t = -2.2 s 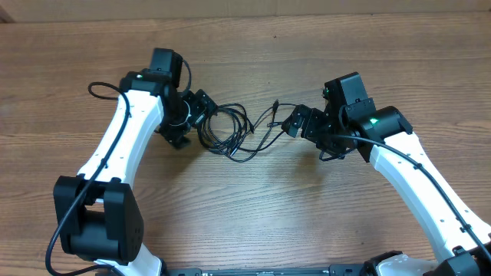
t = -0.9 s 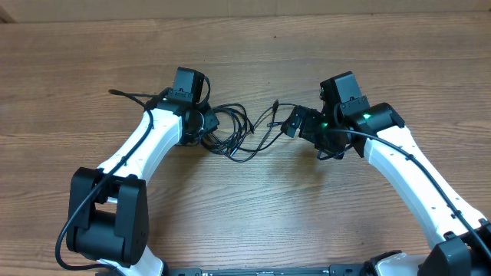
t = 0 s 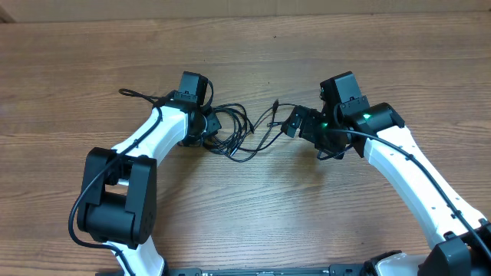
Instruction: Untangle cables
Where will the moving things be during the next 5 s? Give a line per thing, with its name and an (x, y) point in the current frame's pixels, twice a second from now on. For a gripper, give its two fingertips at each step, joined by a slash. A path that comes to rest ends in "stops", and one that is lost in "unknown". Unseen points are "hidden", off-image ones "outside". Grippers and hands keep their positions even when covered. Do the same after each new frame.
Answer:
black USB cable: (229, 130) (229, 130) (230, 129) (224, 125) (221, 119) (231, 114) (232, 110) (229, 106) (234, 109) (243, 117) (239, 118)
black cable with silver plug: (247, 132) (247, 132) (249, 130) (245, 129) (244, 118) (264, 110) (261, 106) (252, 102) (252, 104) (258, 113) (256, 117)
thin black cable: (238, 134) (238, 134) (239, 133) (233, 131) (229, 124) (242, 121) (239, 119) (232, 117) (234, 122) (245, 133) (245, 135)
robot's left gripper: (206, 133)/(211, 130) (207, 135)/(209, 134) (210, 132)/(210, 132) (209, 127)/(209, 127) (217, 104)/(218, 104) (234, 99)/(234, 99) (223, 73)/(224, 73) (202, 60)/(202, 60) (241, 87)/(241, 87) (254, 98)/(254, 98) (240, 66)/(241, 66)
robot's right gripper: (285, 129)/(317, 144) (285, 129)/(317, 144) (286, 131)/(318, 146) (281, 132)/(312, 147) (247, 131)/(275, 150) (238, 126)/(264, 153) (276, 139)/(299, 167) (272, 121)/(300, 141) (278, 103)/(308, 112) (275, 89)/(295, 93) (235, 95)/(258, 104)

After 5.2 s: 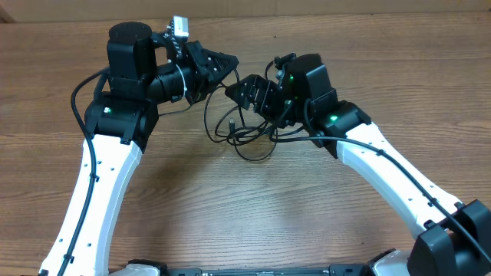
black USB cable: (238, 119) (245, 108) (252, 98) (245, 71) (235, 67) (227, 89) (216, 115) (224, 118) (231, 120) (234, 120) (226, 118)
black cable with silver plug: (255, 119) (265, 114) (276, 109) (302, 91) (311, 84) (303, 88) (303, 88) (303, 88) (303, 88) (303, 88) (291, 88)
thin black cable: (245, 136) (257, 133) (268, 130) (306, 111) (321, 102) (310, 106) (307, 106) (307, 106) (307, 106) (306, 105) (290, 109)
robot's left gripper: (235, 60)/(235, 60) (233, 49)/(233, 48) (240, 47)/(240, 46) (183, 21)/(183, 21) (138, 24)/(138, 24) (170, 54)/(171, 53) (104, 120)/(130, 95) (183, 82)/(212, 76) (228, 99)/(248, 112) (235, 109)/(235, 109) (227, 76)/(228, 77)
robot's right gripper: (230, 91)/(255, 106) (214, 83)/(238, 100) (237, 79)/(259, 104) (332, 96)/(351, 126) (383, 108)/(402, 138) (307, 111)/(332, 127) (295, 119)/(321, 132) (298, 119)/(326, 132) (298, 118)/(327, 131) (298, 117)/(326, 130) (285, 120)/(311, 132)

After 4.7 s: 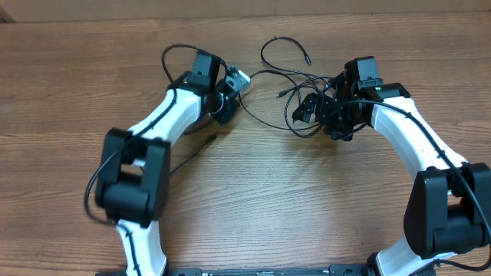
black USB cable: (234, 120) (221, 117) (215, 133) (218, 136) (188, 128) (136, 107) (107, 81) (140, 102) stops
black cable with silver plug: (303, 88) (282, 88) (282, 88) (281, 88) (293, 88) (314, 91) (326, 96) stops
thin black cable: (305, 105) (280, 111) (276, 111) (275, 111) (286, 111) (307, 124) (322, 145) stops
robot's left gripper: (233, 105)/(233, 105) (225, 77)/(225, 77) (229, 89)/(229, 89) (237, 93)/(237, 93) (194, 80)/(194, 80) (99, 60)/(100, 60) (65, 46)/(71, 45) (98, 136)/(108, 124) (120, 174)/(134, 143) (124, 170)/(134, 144) (119, 158)/(128, 138)
robot's right gripper: (295, 116)/(323, 129) (270, 126)/(294, 137) (253, 114)/(273, 140) (258, 125)/(260, 129) (317, 132)/(317, 132) (407, 139)/(407, 140) (396, 132)/(410, 158) (379, 126)/(397, 153) (363, 124)/(386, 151) (360, 133)/(384, 160) (360, 141)/(385, 168)

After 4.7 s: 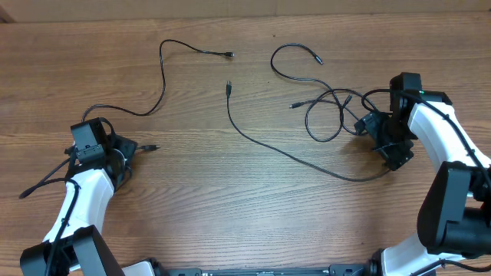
black USB cable: (140, 102) (138, 102) (108, 101) (78, 100) (54, 99) stops
robot's left gripper: (121, 163)/(128, 144) (128, 155)/(133, 143) (110, 112)/(110, 112) outside outside (46, 71)/(84, 60) (28, 101)/(64, 84) (52, 107)/(80, 104) (42, 103)/(73, 105) (35, 112)/(58, 115) (53, 116)/(54, 115)
robot's right gripper: (360, 136)/(385, 163) (361, 139)/(387, 167) (334, 108)/(362, 133) (295, 112)/(326, 128) (286, 116)/(318, 131) (288, 115)/(320, 129) (292, 115)/(324, 130) (295, 110)/(328, 125) stops

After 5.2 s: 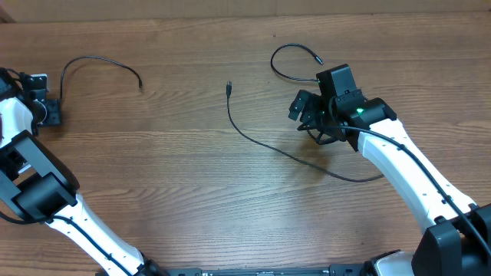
black USB cable: (57, 96) (57, 96) (46, 88) (27, 60) (23, 51) (38, 71) (44, 84) (48, 83) (48, 83) (48, 83) (50, 65)
robot's left gripper: (44, 116)/(63, 114) (40, 111)/(60, 115) (56, 114)/(56, 114) outside outside (67, 55)/(68, 55) (87, 63)/(87, 63) outside/(46, 5) (42, 115)/(60, 81) (63, 141)/(70, 112) (58, 106)/(58, 106)
robot's right gripper: (295, 108)/(328, 122) (295, 107)/(327, 122) (295, 108)/(328, 124) (297, 115)/(330, 130) (297, 113)/(330, 129) (297, 116)/(330, 131) (297, 117)/(330, 133) (299, 124)/(332, 139) (300, 131)/(335, 144) (299, 126)/(333, 139) (298, 124)/(332, 136)

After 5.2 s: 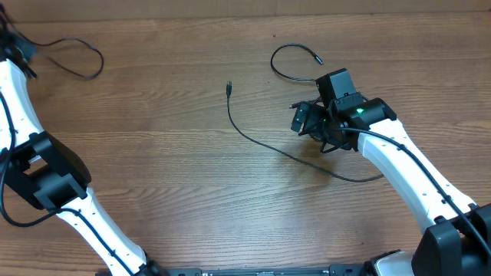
black USB cable: (52, 54) (50, 57) (43, 72) (38, 79) stops
thin black cable: (322, 145) (322, 145) (322, 145) (322, 145) (322, 145) (322, 145) (322, 145) (315, 145) (298, 139) (286, 129) (280, 130)
robot's left gripper: (16, 56)/(16, 56) (36, 70)/(62, 48) (53, 41)/(83, 21) (191, 57)/(224, 49) (274, 85)/(314, 85) (247, 75)/(286, 75) (226, 72)/(265, 67) (227, 78)/(266, 74) (252, 89)/(284, 93) (304, 93)/(324, 120) (308, 90)/(331, 112)
robot's right gripper: (297, 122)/(332, 134) (296, 123)/(330, 136) (295, 123)/(329, 136) (339, 131)/(372, 152) (401, 128)/(427, 161) (394, 141)/(420, 170) (391, 136)/(413, 151) (381, 151)/(381, 151) (350, 116)/(350, 116) (323, 88)/(323, 88) (324, 85)/(324, 85)

